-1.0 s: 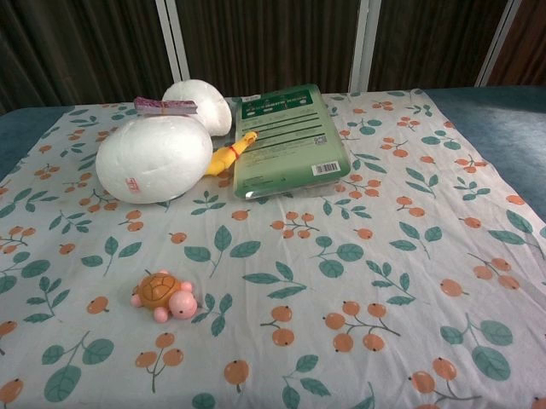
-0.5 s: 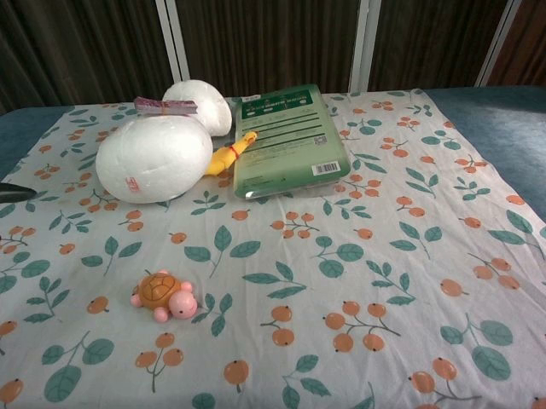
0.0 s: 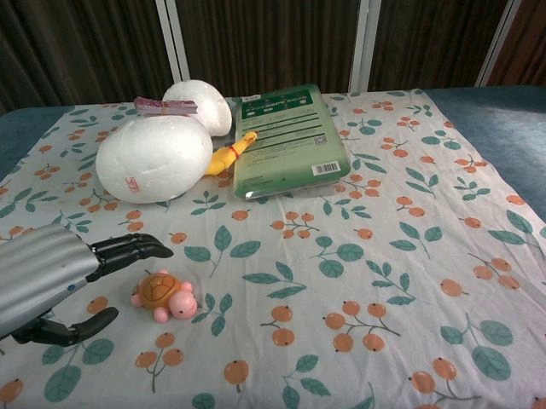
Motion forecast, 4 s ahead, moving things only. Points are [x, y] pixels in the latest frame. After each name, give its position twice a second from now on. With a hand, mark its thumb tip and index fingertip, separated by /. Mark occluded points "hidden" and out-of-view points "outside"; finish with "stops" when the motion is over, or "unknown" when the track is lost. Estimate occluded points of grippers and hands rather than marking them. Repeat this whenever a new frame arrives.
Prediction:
pink toy turtle with brown shell: [165, 296] [165, 297] [165, 293] [171, 296] [175, 298] [172, 292] [178, 292] [184, 293] [189, 294]
robot hand: [116, 311]/[172, 254] [145, 308]/[179, 282] [159, 299]/[172, 284] [164, 302]/[184, 281] [164, 311]/[204, 266] [170, 302]/[177, 285] outside outside outside

